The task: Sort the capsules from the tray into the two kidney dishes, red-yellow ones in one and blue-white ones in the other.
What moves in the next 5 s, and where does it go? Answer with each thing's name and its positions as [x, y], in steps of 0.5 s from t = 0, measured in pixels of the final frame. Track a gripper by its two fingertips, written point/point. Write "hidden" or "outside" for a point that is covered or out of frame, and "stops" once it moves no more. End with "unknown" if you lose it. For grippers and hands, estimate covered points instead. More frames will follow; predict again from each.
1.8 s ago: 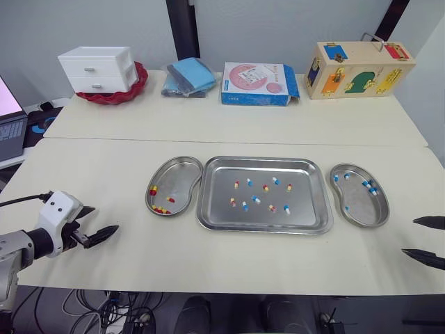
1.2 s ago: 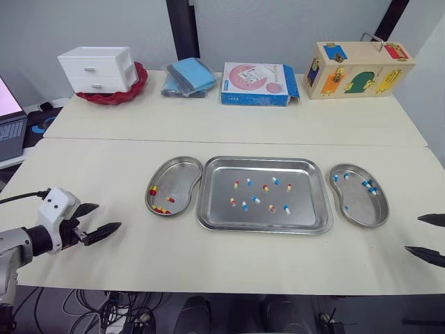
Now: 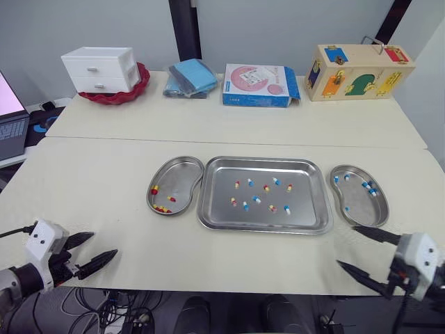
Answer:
red-yellow capsule: [234, 202] [236, 202] [236, 201] [237, 201] [238, 201] [228, 197] [202, 186] [184, 183] [179, 191] stops
left gripper: [95, 233]/[118, 250] [120, 240]/[144, 261] [201, 189]/[218, 218] [225, 186]/[236, 206] [232, 190]/[242, 208] [226, 190]/[235, 204] [203, 182]/[207, 190] [181, 173]/[189, 182] [158, 171]/[178, 188] [120, 204]/[144, 219] [89, 231]/[116, 244]
right gripper: [352, 228]/[336, 260] [323, 222]/[307, 253] [320, 232]/[307, 264] [316, 231]/[302, 264] [314, 228]/[299, 260] [309, 225]/[294, 257] [298, 221]/[286, 256] [289, 218]/[278, 254] [294, 218]/[283, 253] [353, 233]/[336, 263] [405, 245]/[384, 270]

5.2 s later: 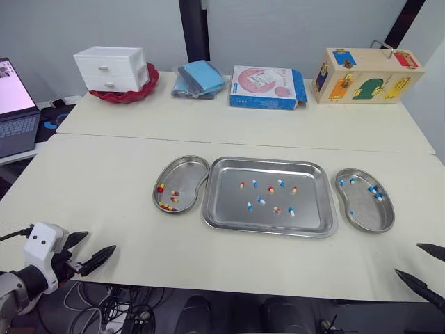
left gripper: [89, 232]/[116, 246] [100, 223]/[126, 238] [108, 225]/[132, 241] [179, 181]/[202, 198] [224, 170]/[244, 179] [239, 178]/[251, 182] [241, 178]/[245, 181] [224, 172]/[226, 175] [187, 167]/[189, 170] [167, 162]/[180, 172] [152, 167]/[176, 185]
right gripper: [416, 244]/[394, 269] [397, 246]/[377, 276] [337, 217]/[314, 245] [326, 220]/[304, 246] [320, 220]/[299, 245] [318, 220]/[297, 245] [316, 220]/[295, 247] [304, 219]/[287, 251] [280, 215]/[268, 250] [271, 213]/[260, 248] [281, 211]/[269, 246]

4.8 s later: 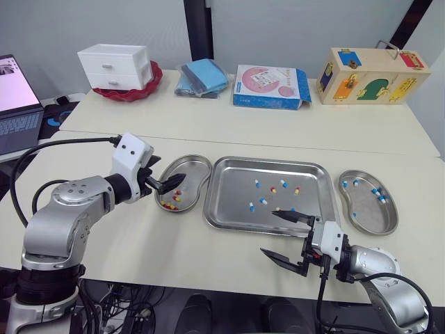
blue-white capsule: [252, 207] [250, 207] [251, 207] [252, 207] [250, 207] [251, 207] [249, 207] hidden hidden hidden [359, 205]
left gripper: [161, 158]/[186, 175] [139, 181]/[163, 200] [125, 208]/[148, 226] [129, 228]/[147, 250] [172, 217]/[185, 247] [186, 212]/[197, 245] [188, 209]/[199, 242] [186, 207]/[199, 239] [189, 205]/[202, 237] [207, 206]/[215, 244] [207, 206]/[216, 244]
right gripper: [271, 212]/[259, 248] [301, 212]/[288, 246] [366, 231]/[349, 261] [420, 255]/[402, 284] [364, 251]/[350, 289] [285, 208]/[272, 229] [253, 202]/[241, 216] [247, 204]/[239, 214] [245, 205]/[243, 208] [307, 192]/[307, 196] [354, 187]/[349, 193]

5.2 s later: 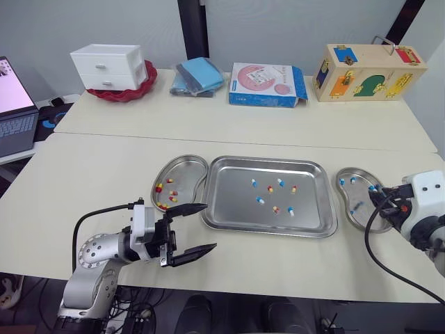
blue-white capsule: [359, 205] [358, 194] [359, 189] [360, 190] [358, 189] [359, 190] [360, 191] [359, 189] [360, 190] [357, 189] [357, 188]
blue-white capsule: [260, 200] [261, 200] [262, 200] [263, 200] [261, 201] [262, 201] [262, 201] [260, 200] [274, 196] hidden hidden
left gripper: [208, 205]/[217, 244] [167, 210]/[183, 238] [144, 217]/[163, 241] [140, 225]/[156, 253] [179, 216]/[194, 246] [201, 214]/[216, 244] [205, 213]/[219, 244] [205, 211]/[220, 241] [210, 210]/[223, 244] [219, 205]/[229, 243] [204, 205]/[217, 238]
right gripper: [376, 185]/[369, 192] [380, 203]/[358, 220] [386, 223]/[359, 247] [395, 247]/[373, 273] [383, 257]/[364, 288] [321, 229]/[307, 254] [270, 197]/[259, 211] [262, 196]/[256, 207] [275, 194]/[272, 199] [343, 195]/[341, 198] [373, 198]/[360, 209]

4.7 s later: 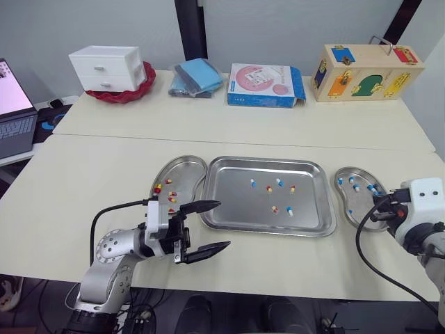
left gripper: [222, 202]/[231, 241] [196, 206]/[210, 237] [150, 222]/[167, 246] [130, 236]/[148, 261] [177, 222]/[192, 253] [195, 211]/[211, 241] [199, 207]/[215, 237] [199, 205]/[216, 235] [199, 205]/[216, 234] [199, 204]/[216, 232] [210, 218]/[222, 255]
right gripper: [374, 196]/[373, 199] [373, 200]/[354, 213] [377, 232]/[356, 260] [391, 248]/[372, 276] [392, 258]/[374, 287] [367, 244]/[348, 276] [321, 203]/[300, 228] [292, 189]/[277, 207] [269, 182]/[261, 193] [251, 178]/[249, 183] [307, 185]/[307, 188]

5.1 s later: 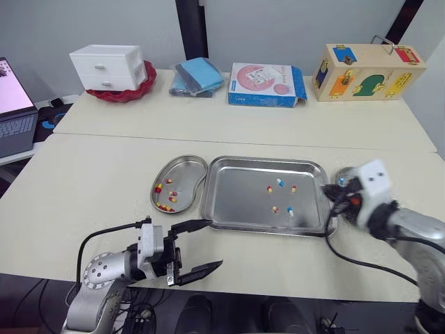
red-yellow capsule: [275, 209] [276, 209] [277, 210] [276, 210] [276, 210] [278, 210] [279, 211] [278, 211] [278, 211] [291, 206] [309, 200]
blue-white capsule: [290, 212] [291, 211] [291, 211] [291, 212] [291, 212] [293, 212] [293, 212] [292, 212] [292, 212] [296, 204] [298, 192]
left gripper: [213, 221]/[223, 261] [213, 218]/[224, 258] [205, 214]/[219, 250] [159, 228]/[177, 255] [123, 239]/[143, 261] [169, 218]/[182, 250] [228, 200]/[240, 228] [270, 189]/[283, 209] [275, 200]/[284, 215] [279, 207]/[284, 216] [276, 201]/[278, 204]
right gripper: [321, 186]/[322, 189] [359, 182]/[360, 188] [376, 182]/[351, 193] [374, 210]/[348, 231] [367, 236]/[349, 265] [354, 231]/[336, 262] [341, 237]/[323, 269] [338, 243]/[319, 274] stops

